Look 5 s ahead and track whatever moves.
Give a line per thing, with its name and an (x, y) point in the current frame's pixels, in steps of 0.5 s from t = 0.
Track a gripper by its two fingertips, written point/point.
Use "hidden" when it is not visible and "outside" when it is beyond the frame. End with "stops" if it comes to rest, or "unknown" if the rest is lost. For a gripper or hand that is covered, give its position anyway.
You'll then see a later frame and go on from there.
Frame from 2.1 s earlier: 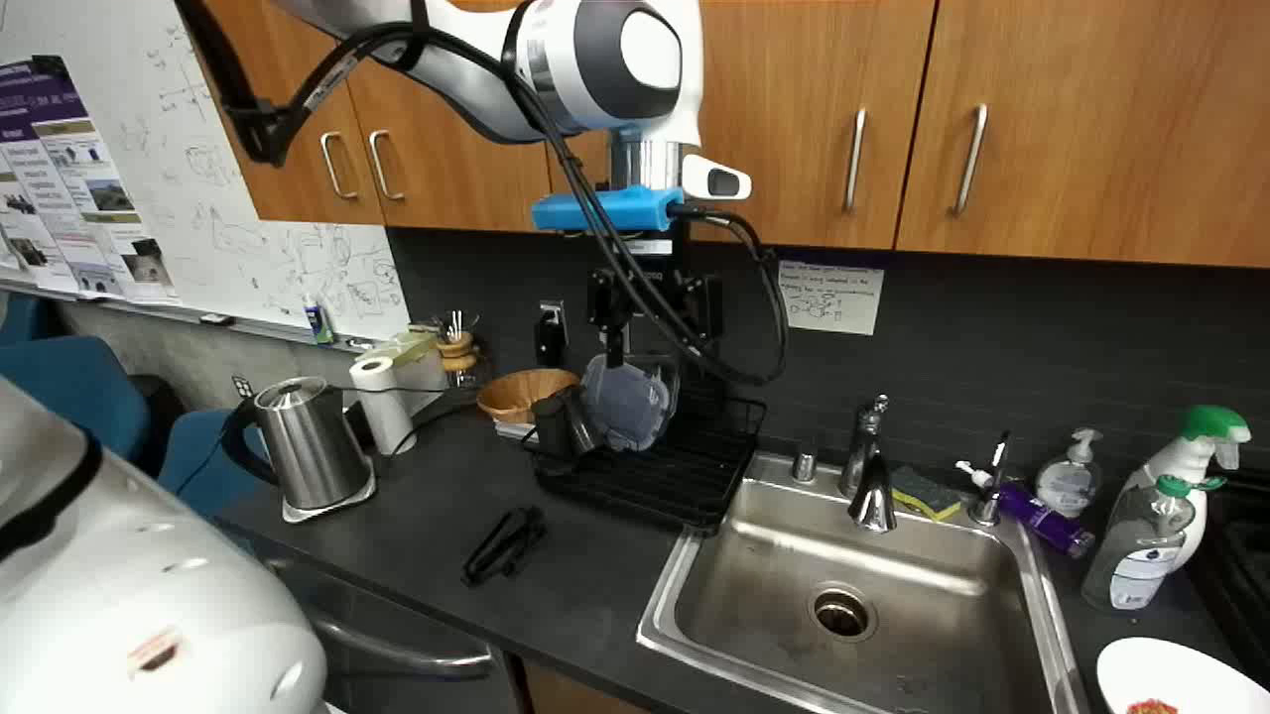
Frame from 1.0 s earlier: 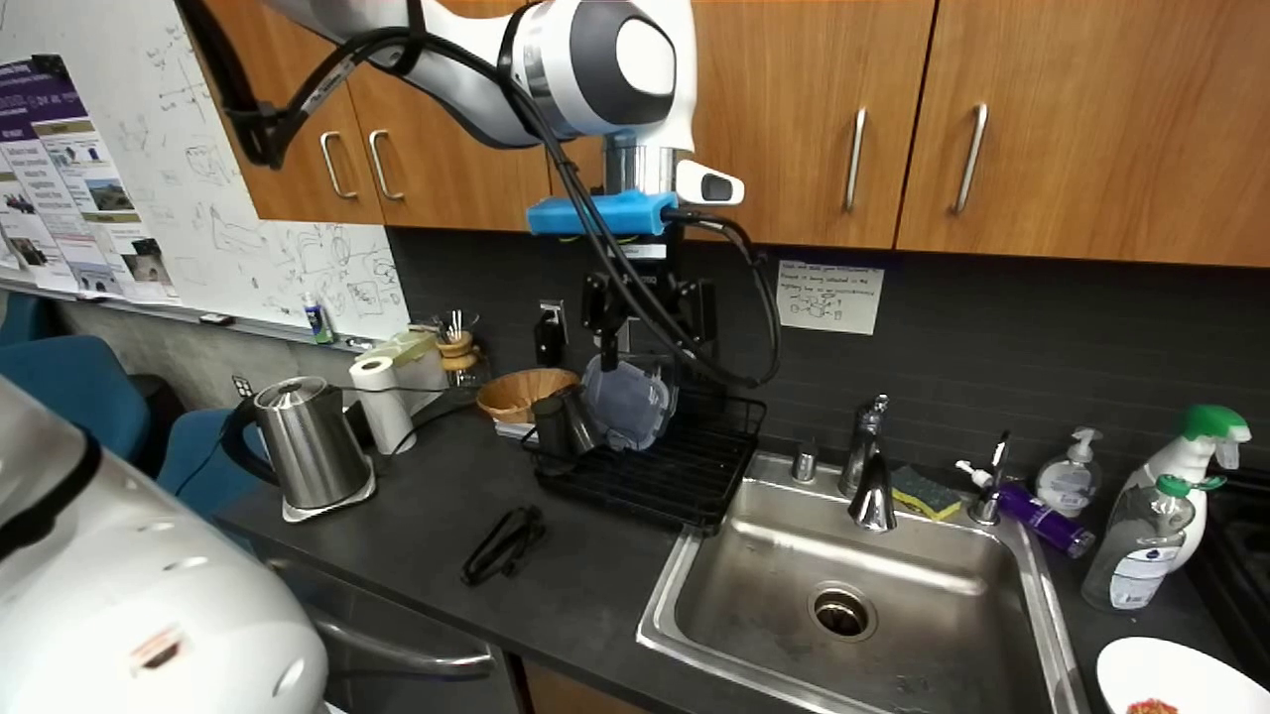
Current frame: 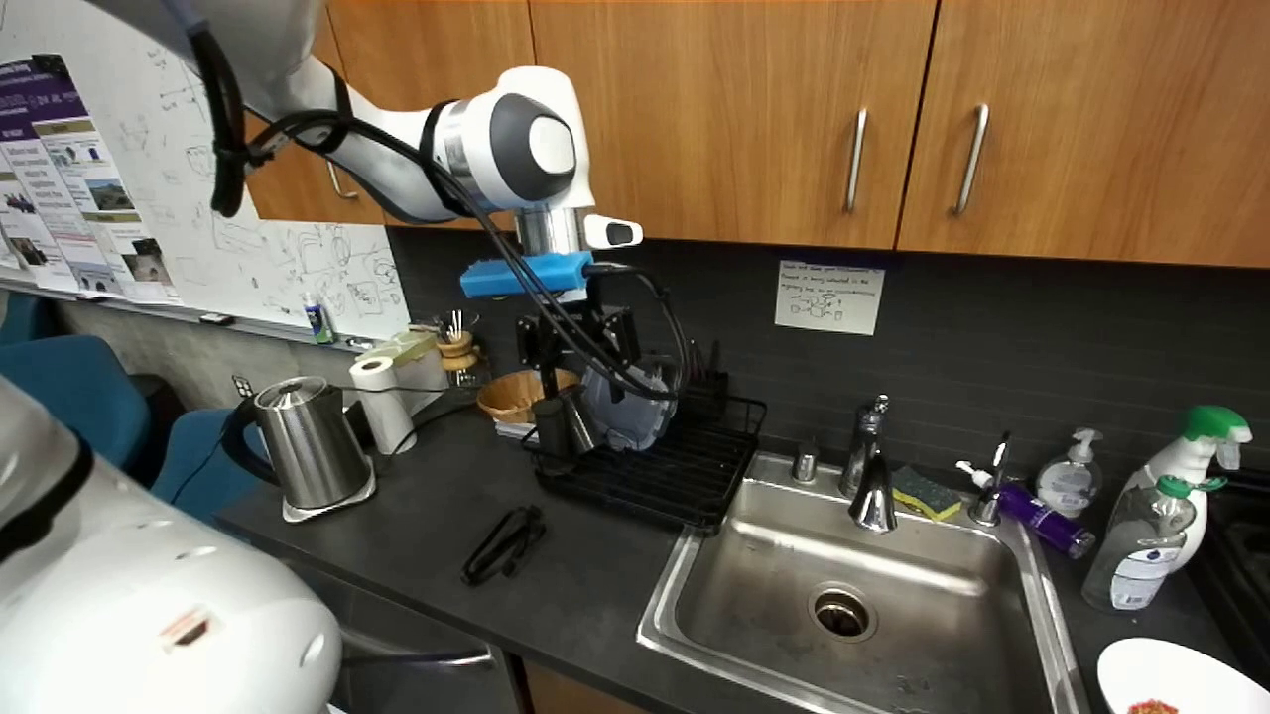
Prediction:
gripper: (617, 400)/(556, 398) (585, 396)/(528, 399) (581, 435)/(526, 437) (576, 464)/(524, 466) (550, 453)/(501, 454) (529, 476)/(482, 468) (539, 487)/(494, 477) (543, 507)/(500, 491) (547, 524)/(505, 503) (557, 541)/(514, 516) (558, 527)/(513, 506)

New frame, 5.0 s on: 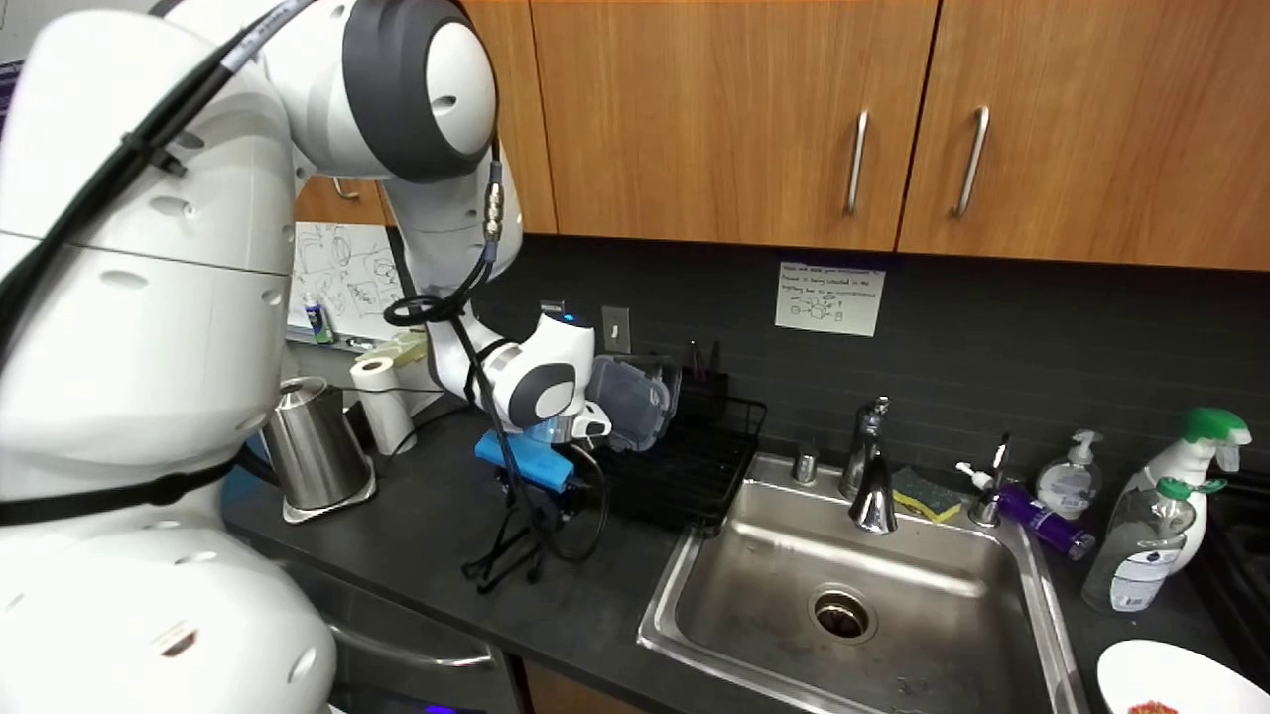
gripper: (558, 527)/(513, 506) (557, 523)/(512, 503) (561, 528)/(516, 508) (566, 536)/(521, 515) (556, 545)/(514, 525) (555, 559)/(514, 539) (555, 559)/(535, 549) (547, 554)/(544, 553) stops

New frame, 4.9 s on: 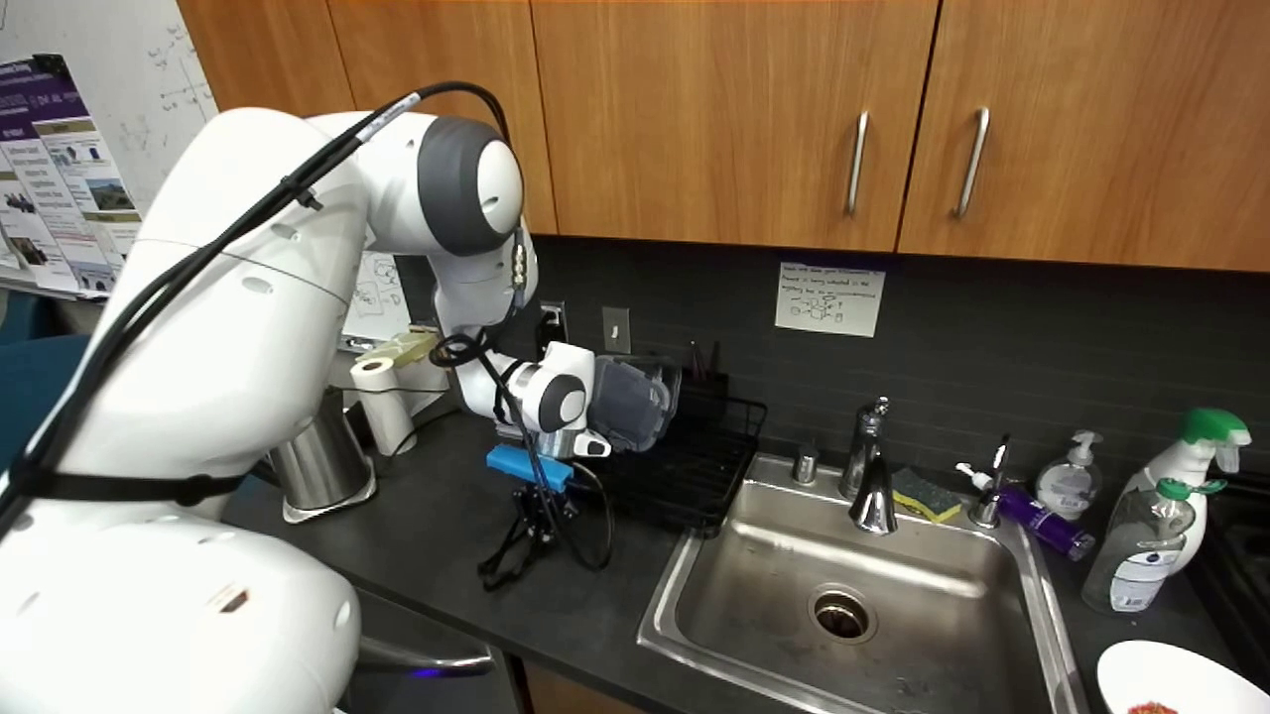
gripper: (540, 550)/(537, 549) (544, 543)/(541, 542) (547, 542)/(544, 541) (547, 541)/(539, 538) (558, 541)/(528, 530) (583, 539)/(537, 528) stops

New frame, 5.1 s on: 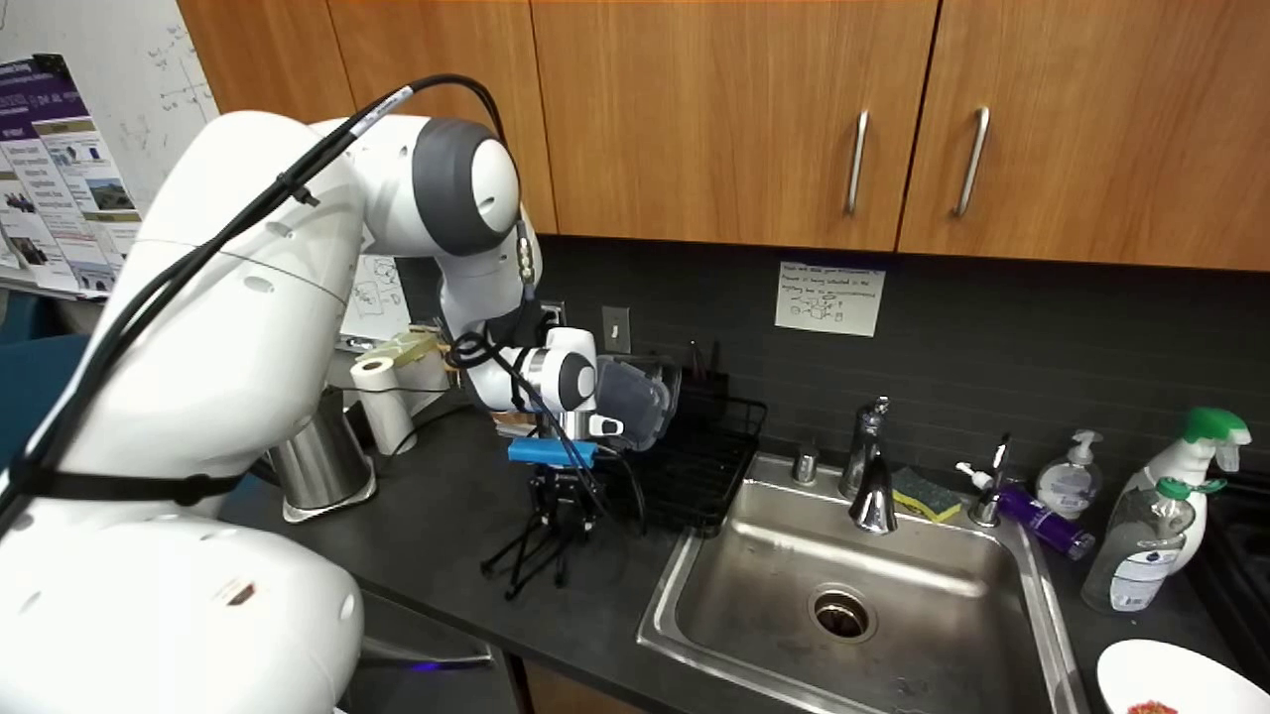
black cable: (530, 553) (530, 553) (530, 553) (531, 552) (533, 550) (535, 549) (540, 549) (545, 549) (548, 549) (552, 548) (562, 549)
gripper: (584, 541)/(553, 536) (574, 546)/(557, 544) (573, 549)/(557, 547) (566, 548)/(565, 548) (566, 549)/(565, 548) (565, 553)/(564, 553) (564, 557)/(563, 557) (579, 547)/(578, 547) (582, 542)/(581, 542) (592, 545)/(591, 544) (608, 550)/(607, 550)

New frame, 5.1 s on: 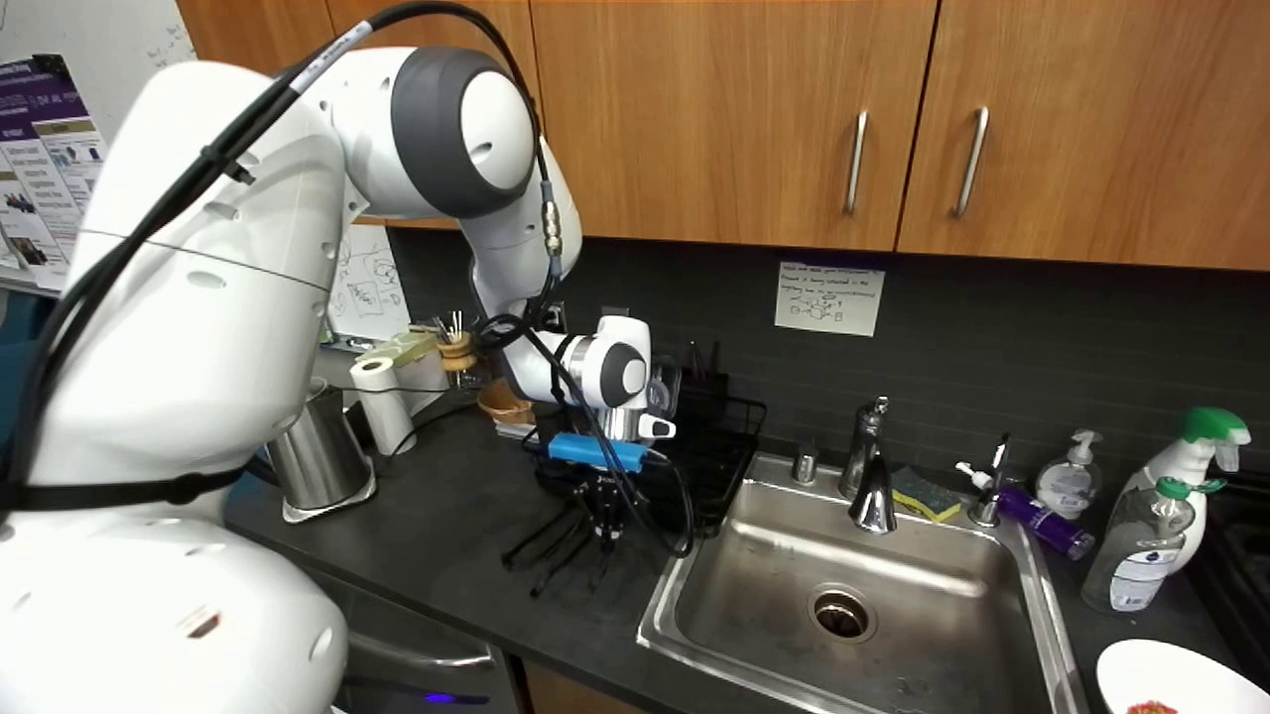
black cable: (563, 549) (568, 549) (574, 549) (577, 551) (591, 556) (603, 560) stops
gripper: (609, 551)/(608, 550) (621, 552)/(619, 552) (628, 554)/(627, 553) (632, 563)/(631, 563) (657, 572)/(656, 571) (689, 571)/(675, 570) (698, 562)/(656, 564) (698, 560)/(653, 562) (701, 559)/(652, 562) (710, 565)/(656, 566) (676, 547)/(624, 551)

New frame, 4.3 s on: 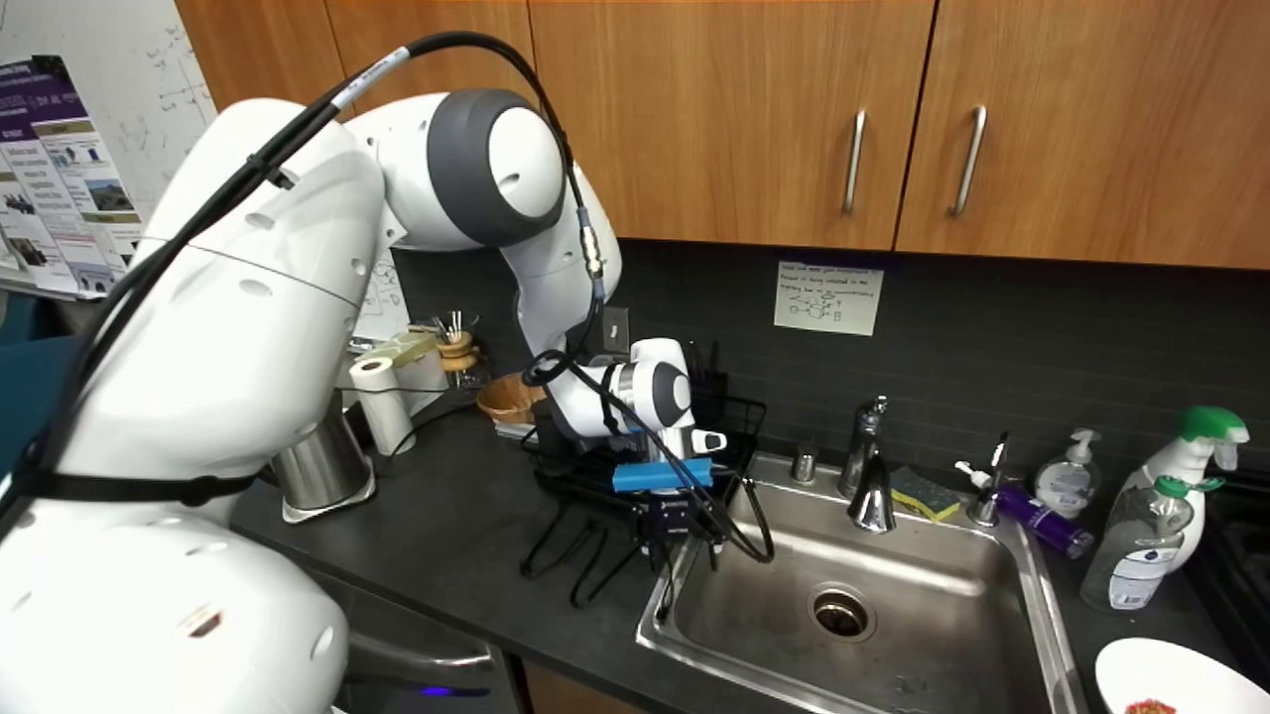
gripper: (713, 567)/(658, 568) (692, 553)/(639, 555) (662, 545)/(611, 549) (635, 537)/(585, 548) (608, 527)/(560, 543) (595, 520)/(548, 540) (580, 514)/(535, 536) stops

